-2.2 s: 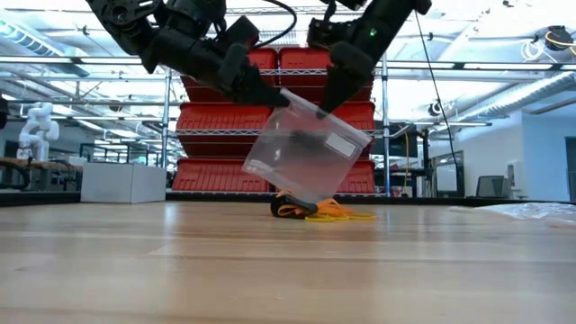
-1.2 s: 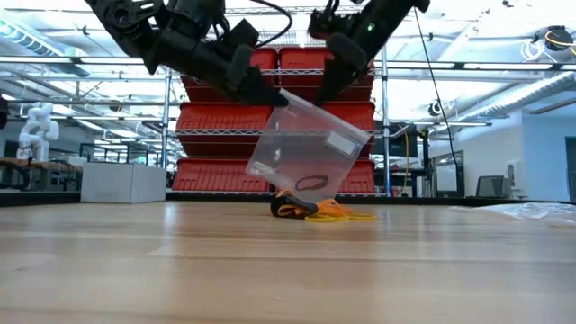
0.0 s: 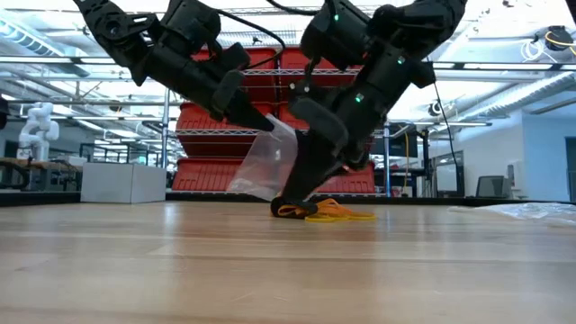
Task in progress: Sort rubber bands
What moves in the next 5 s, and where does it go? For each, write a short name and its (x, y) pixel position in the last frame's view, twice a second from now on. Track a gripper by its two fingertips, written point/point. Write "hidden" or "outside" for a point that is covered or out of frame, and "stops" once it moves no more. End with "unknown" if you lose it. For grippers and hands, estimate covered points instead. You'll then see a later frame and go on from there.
clear zip bag: (285, 164) (285, 164) (285, 164) (285, 164) (285, 164) (284, 165) (288, 164) (303, 157) stops
black rubber band: hidden hidden hidden hidden (287, 193) (285, 193) (289, 193) (311, 193) (310, 194) stops
wide black rubber band: (292, 208) (292, 209) (291, 211) (290, 213) (296, 211) (313, 202) (315, 103) (323, 98) (334, 108) (345, 117) (387, 131)
robot's left gripper: (272, 129)/(272, 129) (272, 129)/(272, 129) (272, 129)/(272, 129) (272, 129)/(272, 129) (271, 130)/(271, 130) (271, 132)/(271, 132) (273, 128)/(273, 128) (281, 114)/(281, 114) (283, 110)/(283, 110) (283, 111)/(283, 111) (279, 118)/(279, 118)
robot's right gripper: (282, 193)/(293, 195) (285, 194)/(287, 195) (283, 189)/(283, 189) (277, 176)/(281, 180) (306, 196)/(310, 200) (311, 219)/(311, 219) (310, 105)/(310, 105) (319, 99)/(319, 99) (321, 121)/(321, 121) (317, 131)/(321, 125) (380, 137)/(380, 136)

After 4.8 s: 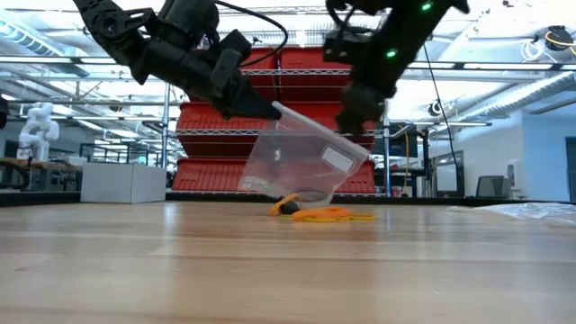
clear zip bag: (301, 158) (297, 160) (291, 163) (287, 164) (286, 165) (286, 165) (285, 165) (281, 165) (284, 164) (288, 164) (278, 169)
black rubber band: (309, 195) (302, 196) (294, 196) (289, 195) (287, 195) (287, 195) (286, 195) (281, 195) (285, 195) (288, 194) (282, 196)
wide black rubber band: (351, 123) (391, 174) (387, 204) (383, 205) (381, 205) (353, 170) (314, 130) (302, 141) (296, 143) (296, 149) (287, 161)
robot's left gripper: (279, 117)/(279, 117) (277, 122)/(277, 122) (274, 126)/(274, 126) (270, 132)/(270, 132) (270, 131)/(270, 131) (270, 131)/(270, 131) (271, 131)/(271, 131) (271, 130)/(271, 130) (272, 128)/(272, 128) (272, 128)/(272, 128) (264, 139)/(264, 139)
robot's right gripper: (347, 129)/(350, 123) (382, 197)/(382, 197) (376, 207)/(380, 205) (380, 193)/(385, 191) (387, 213)/(390, 211) (349, 170)/(349, 170) (319, 140)/(319, 140) (300, 134)/(300, 134) (298, 150)/(299, 149) (293, 125)/(297, 124) (296, 148)/(304, 155)

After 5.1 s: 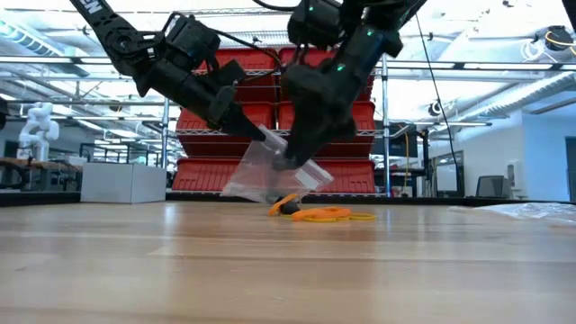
black rubber band: (289, 207) (289, 207) (286, 196) (268, 149) (274, 133) (316, 160) (358, 187) (380, 201) (370, 194) (361, 188) (343, 168)
orange rubber band: (284, 204) (284, 204) (282, 195) (271, 157) (267, 144) (269, 169) (272, 194) (274, 210) stops
robot's right gripper: (284, 158)/(295, 164) (277, 194)/(289, 197) (280, 189)/(280, 189) (259, 129)/(259, 129) (265, 102)/(265, 102) (316, 133)/(316, 133) (373, 197)/(373, 197) (356, 186)/(357, 184) (377, 207)/(382, 203) (376, 216)/(377, 215) (309, 136)/(309, 136)

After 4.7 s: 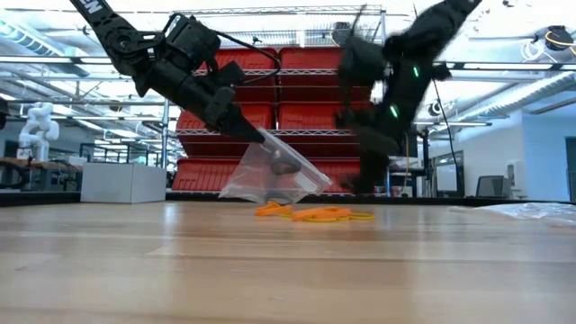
clear zip bag: (274, 171) (280, 167) (287, 162) (288, 160) (289, 159) (291, 159) (292, 159) (294, 158) (291, 155) (290, 153) (283, 151)
black rubber band: (279, 197) (284, 197) (288, 196) (290, 195) (291, 194) (294, 194) (298, 195) (299, 193) (298, 192) stops
wide black rubber band: (285, 166) (291, 160) (297, 155) (299, 155) (300, 157) (301, 161) (303, 165) (305, 163) (303, 161) (303, 163) (296, 170)
black rubber band: (357, 185) (333, 156) (309, 126) (305, 124) (307, 128) (306, 141) (306, 156) (306, 152) (304, 150) (303, 150) (291, 155)
robot's left gripper: (263, 141)/(263, 141) (268, 134)/(268, 134) (274, 126)/(274, 126) (277, 120)/(277, 120) (277, 119)/(277, 119) (278, 119)/(278, 119) (277, 121)/(277, 121) (278, 119)/(278, 119) (277, 112)/(277, 112) (280, 103)/(280, 103) (273, 119)/(273, 119)
robot's right gripper: (352, 190)/(353, 190) (306, 130)/(306, 130) (307, 133)/(307, 133) (306, 134)/(307, 134) (311, 140)/(314, 140) (302, 133)/(305, 133) (358, 126)/(360, 127) (358, 143)/(361, 145) (350, 152)/(352, 153) (337, 128)/(337, 128) (338, 127)/(339, 128)

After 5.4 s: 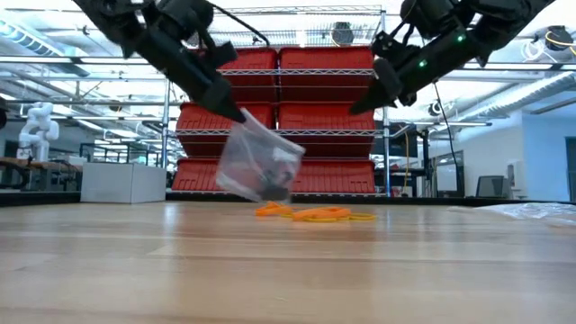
clear zip bag: (259, 159) (223, 159) (251, 185) (255, 196) (255, 199) (270, 197) (305, 159) (319, 135) (319, 125) (319, 115) (318, 108)
black rubber band: (275, 193) (220, 194) (244, 201) (249, 203) (249, 203) (253, 203) (282, 180) (294, 164) (292, 156) (289, 147) (287, 140)
wide black rubber band: (273, 179) (229, 186) (250, 198) (255, 201) (255, 202) (259, 200) (293, 175) (308, 157) (306, 147) (304, 137) (303, 130)
black rubber band: (267, 176) (225, 182) (253, 195) (259, 200) (259, 201) (263, 199) (283, 174) (290, 155) (287, 143) (284, 131) (282, 122)
orange rubber band: (274, 210) (274, 210) (274, 210) (274, 210) (274, 210) (274, 210) (300, 207) (313, 205) stops
robot's left gripper: (242, 119)/(242, 119) (227, 124)/(227, 124) (271, 152)/(272, 152) (289, 125)/(289, 120) (276, 119)/(276, 109) (274, 119)/(274, 109) (270, 108)/(269, 100) (276, 87)/(273, 82) stops
robot's right gripper: (350, 111)/(353, 112) (356, 117)/(360, 118) (355, 121)/(359, 125) (324, 146)/(335, 158) (290, 182)/(306, 193) (290, 196)/(294, 197) (303, 128)/(303, 128) (310, 76)/(310, 76) (312, 73)/(312, 73) (312, 70)/(312, 70) (313, 67)/(313, 67)

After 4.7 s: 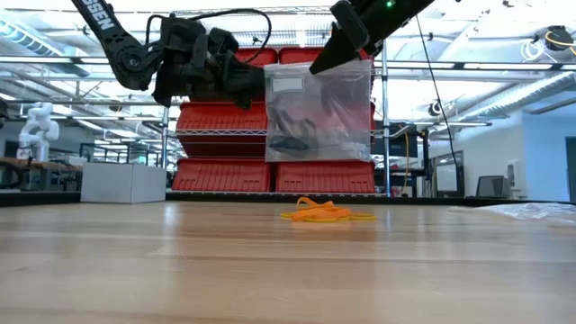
clear zip bag: (319, 112) (318, 105) (318, 100) (319, 101) (319, 101) (317, 106) (315, 118) (313, 141) (313, 144) stops
black rubber band: (288, 144) (286, 137) (286, 132) (287, 132) (286, 131) (284, 135) (278, 145) (272, 167) (273, 170) (274, 171) (276, 173)
wide black rubber band: (303, 133) (303, 127) (303, 123) (303, 124) (303, 123) (301, 129) (296, 142) (292, 172) (314, 183) stops
black rubber band: (283, 126) (282, 120) (282, 115) (283, 116) (283, 115) (282, 119) (280, 130) (279, 149) (281, 153) (282, 154) (284, 158)
robot's left gripper: (279, 80)/(275, 75) (272, 85)/(268, 79) (271, 67)/(265, 61) (270, 72)/(264, 66) (276, 66)/(271, 60) (277, 65)/(275, 62) (276, 70)/(276, 70) (279, 93)/(279, 93) stops
robot's right gripper: (312, 70)/(312, 70) (313, 62)/(313, 62) (314, 59)/(314, 59) (314, 59)/(314, 59) (314, 59)/(314, 59) (314, 59)/(314, 59) (312, 58)/(314, 58) (291, 72)/(294, 77) (284, 72)/(289, 77) (286, 84)/(291, 89) (285, 93)/(288, 96)

